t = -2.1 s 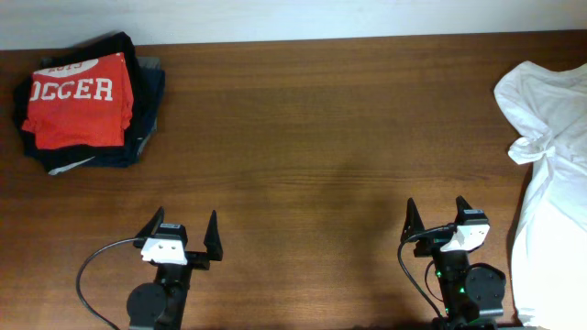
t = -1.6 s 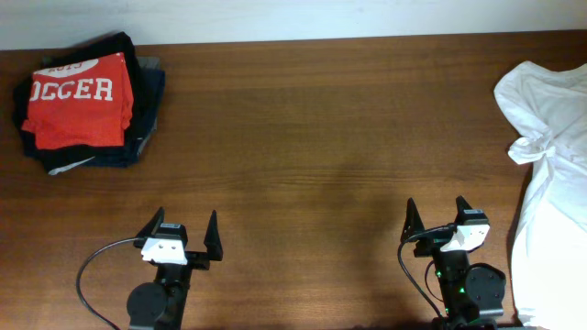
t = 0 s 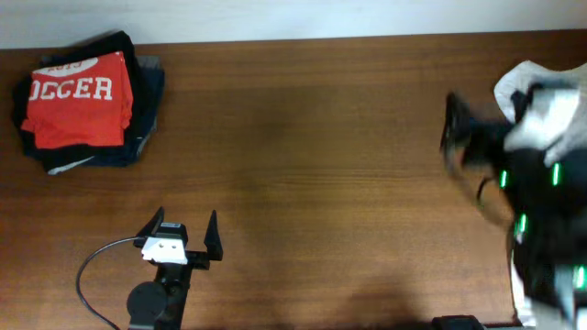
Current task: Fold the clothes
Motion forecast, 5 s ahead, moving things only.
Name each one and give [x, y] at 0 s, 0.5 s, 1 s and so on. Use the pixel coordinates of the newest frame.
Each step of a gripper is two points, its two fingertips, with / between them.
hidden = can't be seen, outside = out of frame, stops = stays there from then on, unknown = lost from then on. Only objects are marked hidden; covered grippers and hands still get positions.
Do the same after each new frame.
white T-shirt: [561, 188] [561, 188] [561, 188] [522, 184] [483, 180] [468, 179] [468, 179] [468, 179] [468, 179] [468, 179] [460, 178]
robot's right gripper: [452, 83]/[515, 82] [532, 112]/[532, 112] [524, 144]/[524, 144] [455, 136]/[456, 136] [319, 153]/[333, 151] [337, 143]/[348, 145] [350, 146]/[365, 148] [342, 141]/[356, 140] [350, 146]/[356, 145] [350, 150]/[360, 148] [329, 129]/[329, 129]

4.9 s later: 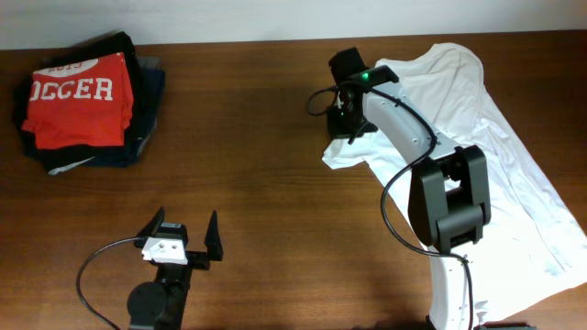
white T-shirt: [468, 179] [430, 176] [414, 176] [411, 177] [410, 177] [410, 177] [407, 175] [407, 175] [388, 182] stops
robot's left gripper: [164, 208]/[213, 212] [164, 208]/[213, 212] [164, 208]/[213, 212] [164, 208]/[213, 212] [183, 152]/[232, 165] [287, 146]/[287, 146] [271, 122]/[271, 122] [258, 166]/[258, 166] [229, 164]/[229, 164] [192, 160]/[244, 160] [192, 160]/[244, 160]
robot's right gripper: [346, 135]/[347, 135] [232, 154]/[244, 148] [293, 178]/[294, 178] [280, 161]/[281, 161] [411, 111]/[450, 126] [411, 111]/[450, 126] [411, 111]/[450, 125] [411, 111]/[450, 126] [411, 111]/[450, 125] [411, 110]/[413, 111] [385, 136]/[394, 138]

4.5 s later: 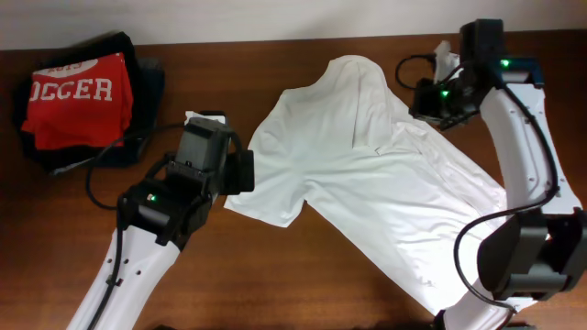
robot's right gripper: [411, 110]/[413, 111] [385, 136]/[394, 138] [380, 139]/[396, 142] [395, 121]/[395, 121] [378, 146]/[382, 146] [386, 138]/[397, 140] [391, 141]/[393, 141] [445, 62]/[446, 62] [448, 54]/[485, 58] [440, 115]/[441, 115] [472, 42]/[514, 52]

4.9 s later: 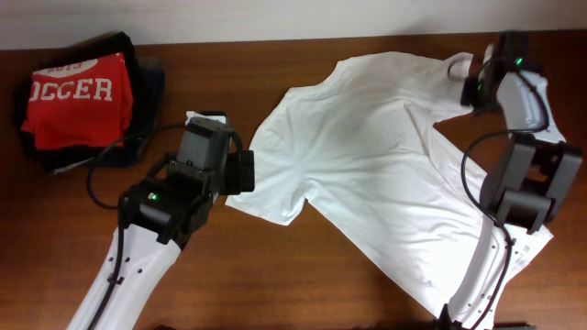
white T-shirt: [393, 171] [375, 175] [358, 179] [338, 183] [325, 187] [301, 185] [299, 185] [298, 185] [298, 185] [299, 182] [299, 179]
robot's left gripper: [193, 160]/[244, 160] [251, 114]/[251, 114] [278, 134]/[278, 134] [209, 207]/[209, 207] [214, 148]/[214, 148] [197, 144]/[197, 144] [132, 80]/[191, 70] [140, 122]/[197, 114] stops
robot's right gripper: [466, 93]/[488, 97] [497, 33]/[539, 52] [497, 33]/[539, 52] [497, 33]/[539, 52] [496, 34]/[539, 53] [496, 34]/[539, 53] [496, 33]/[538, 53] [366, 103]/[366, 103] [322, 109]/[322, 109] [328, 82]/[328, 82] [370, 40]/[413, 43]

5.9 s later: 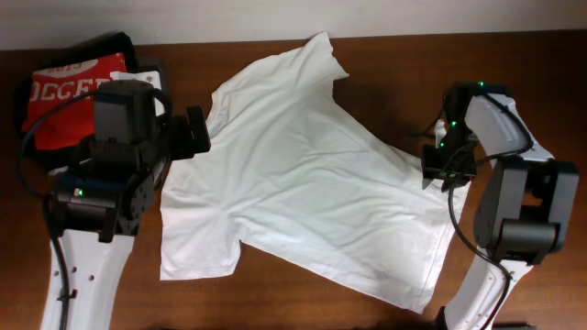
white T-shirt: [299, 179] [299, 179] [299, 179] [305, 177] [314, 175] [317, 174] [313, 172] [291, 168] [270, 165] stops
robot's left gripper: [141, 122]/[198, 115] [141, 123]/[198, 115] [141, 123]/[198, 115] [141, 123]/[198, 115] [141, 117]/[198, 109] [223, 55]/[223, 55] [254, 80]/[254, 80] [176, 95]/[176, 95] [199, 42]/[199, 42] [133, 109]/[134, 109] [106, 121]/[175, 107]
robot's right gripper: [425, 188]/[442, 191] [436, 187]/[454, 190] [438, 190]/[438, 190] [475, 142]/[476, 142] [478, 94]/[523, 105] [477, 95]/[522, 106] [477, 95]/[522, 106] [477, 95]/[522, 106] [477, 94]/[522, 106] [447, 103]/[456, 107] [426, 201]/[426, 201]

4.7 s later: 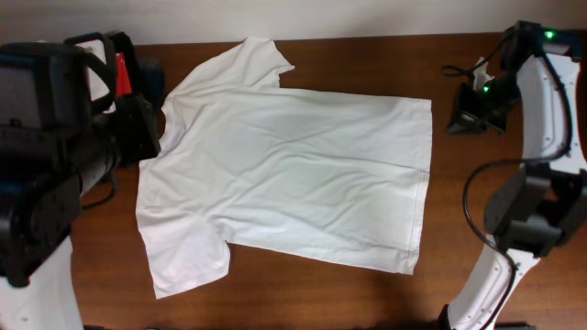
white T-shirt: [270, 165] [270, 165] [295, 167] [298, 167] stops
robot's left gripper: [126, 115]/[152, 110] [106, 121]/[175, 107] [107, 121]/[175, 107] [106, 121]/[175, 107] [106, 121]/[176, 107] [106, 121]/[175, 107] [106, 121]/[175, 107] [106, 121]/[175, 107] [143, 189]/[200, 169] [154, 233]/[206, 212] [176, 274]/[202, 260]
robot's right gripper: [448, 130]/[448, 130] [404, 251]/[405, 251] [449, 234]/[449, 234] [461, 223]/[472, 233] [449, 223]/[470, 241] [460, 225]/[480, 241] [454, 230]/[471, 245] [459, 235]/[460, 236] stops

